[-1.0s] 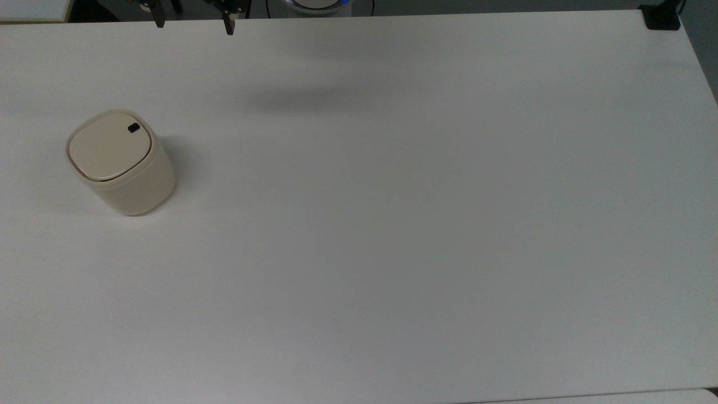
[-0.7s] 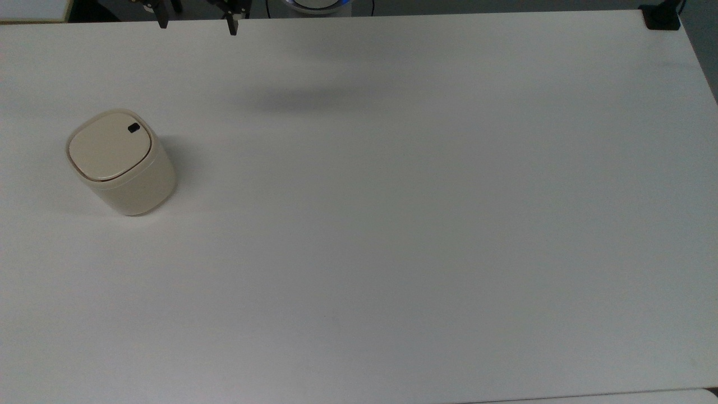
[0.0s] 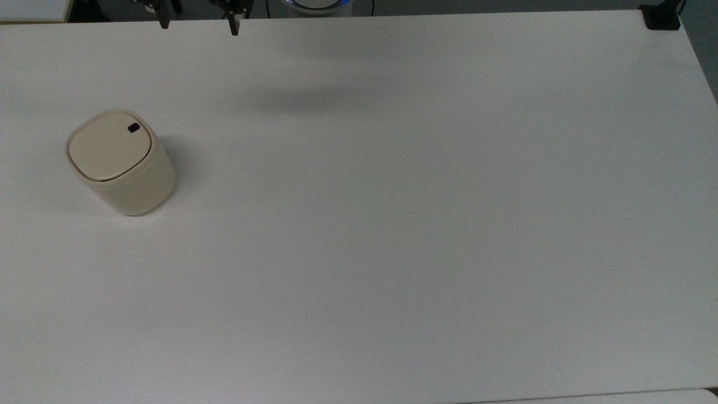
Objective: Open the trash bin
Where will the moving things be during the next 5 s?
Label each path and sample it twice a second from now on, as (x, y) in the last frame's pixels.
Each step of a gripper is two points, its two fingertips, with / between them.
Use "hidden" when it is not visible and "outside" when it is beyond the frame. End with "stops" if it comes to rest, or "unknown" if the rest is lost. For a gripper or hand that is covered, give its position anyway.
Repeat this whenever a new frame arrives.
beige trash bin lid: (109, 147) (109, 147) (109, 147) (109, 147) (109, 147) (109, 147) (109, 147) (110, 148) (105, 149) (70, 145) (70, 145)
gripper: (168, 27)/(231, 32) (163, 26)/(225, 32) (166, 29)/(229, 35) (190, 51)/(244, 54) (213, 65)/(221, 65) (164, 98)/(164, 98) (108, 117)/(108, 118) (118, 142)/(118, 142) (115, 140)/(116, 140) (166, 95)/(175, 99) (233, 62)/(294, 69)

